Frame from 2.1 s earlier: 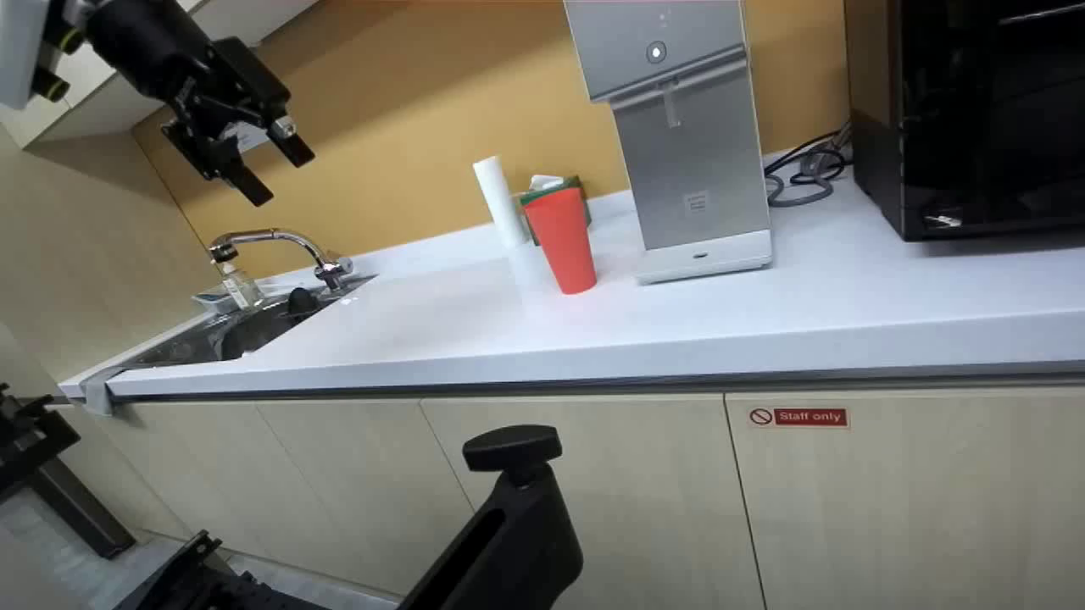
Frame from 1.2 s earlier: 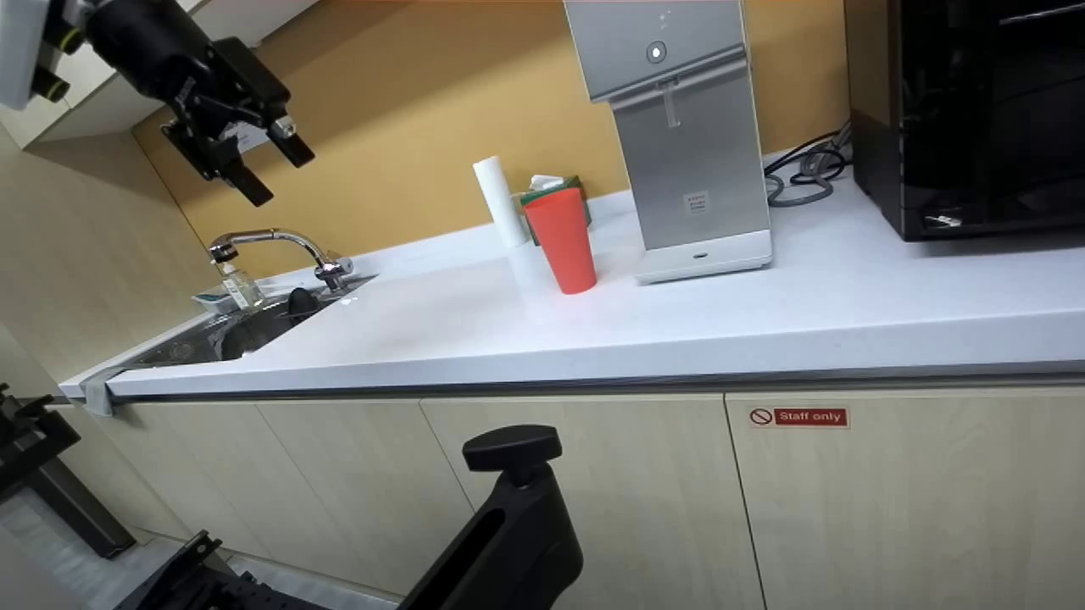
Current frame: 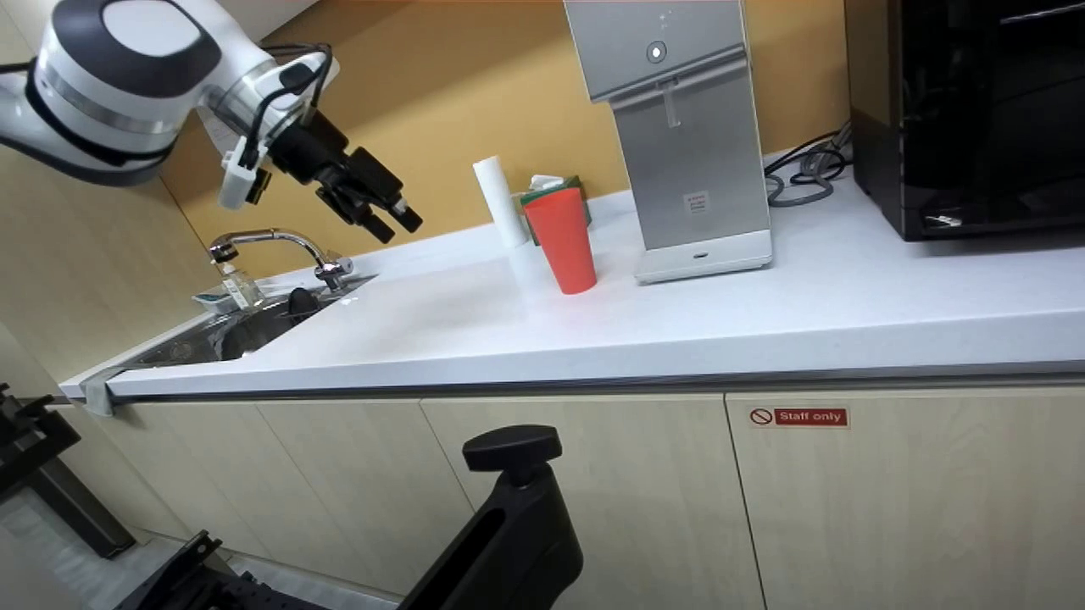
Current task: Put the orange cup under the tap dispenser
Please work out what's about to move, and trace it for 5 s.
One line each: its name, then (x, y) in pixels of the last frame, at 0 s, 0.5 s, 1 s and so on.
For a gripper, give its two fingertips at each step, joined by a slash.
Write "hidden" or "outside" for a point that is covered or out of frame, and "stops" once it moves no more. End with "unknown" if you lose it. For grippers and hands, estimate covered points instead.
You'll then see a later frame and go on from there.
orange cup: (563, 241) (563, 241) (563, 241) (563, 241) (563, 241) (563, 241) (563, 241) (563, 241) (564, 240) (566, 237) (566, 218)
gripper: (418, 227)/(392, 239) (434, 237)/(407, 246) (457, 231)/(428, 236) (504, 221)/(472, 226) (523, 209)/(492, 214) (526, 210)/(493, 217) (544, 228)/(509, 234) (563, 233)/(527, 237) (572, 240)/(536, 244) (579, 235)/(549, 239) (576, 220)/(549, 225)

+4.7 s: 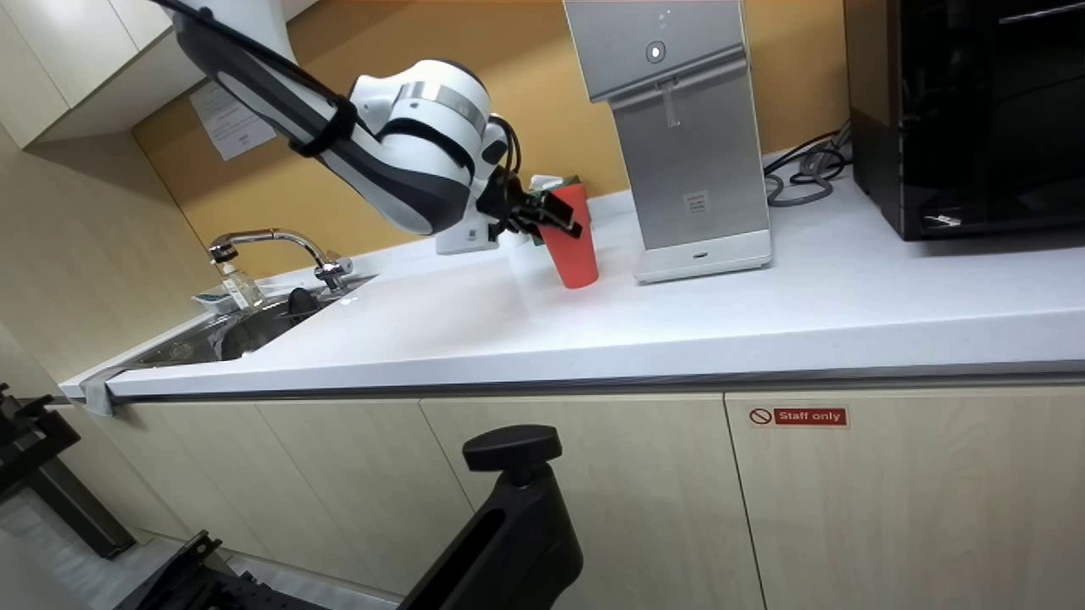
orange cup: (566, 236) (566, 209) (584, 210) (602, 213) (609, 215) (623, 223) (642, 212) (666, 182) (682, 191) (682, 200) (678, 202)
gripper: (579, 234)/(550, 238) (577, 205)/(549, 212) (594, 201)/(566, 208) (611, 210)/(583, 216) (614, 211)/(585, 215) (631, 227)/(603, 228) (651, 203)/(622, 205) (676, 174)/(647, 179) (694, 186)/(664, 190) (696, 196)/(664, 199) (697, 201)/(657, 205)

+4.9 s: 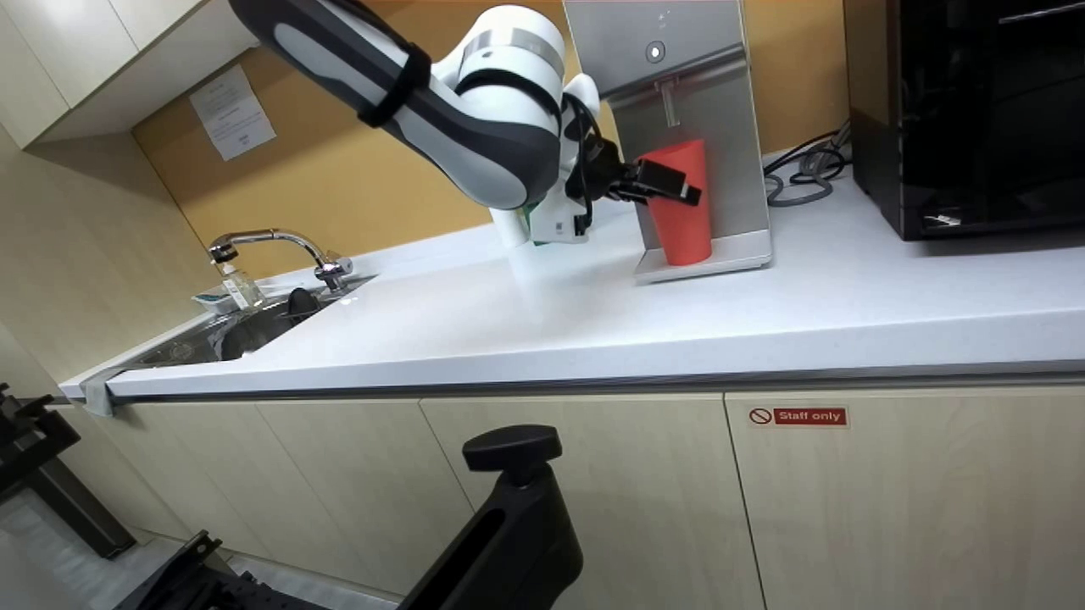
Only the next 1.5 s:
gripper: (697, 199)/(657, 203) (682, 227)/(641, 231) (643, 243)/(602, 249) (589, 260)/(550, 268)

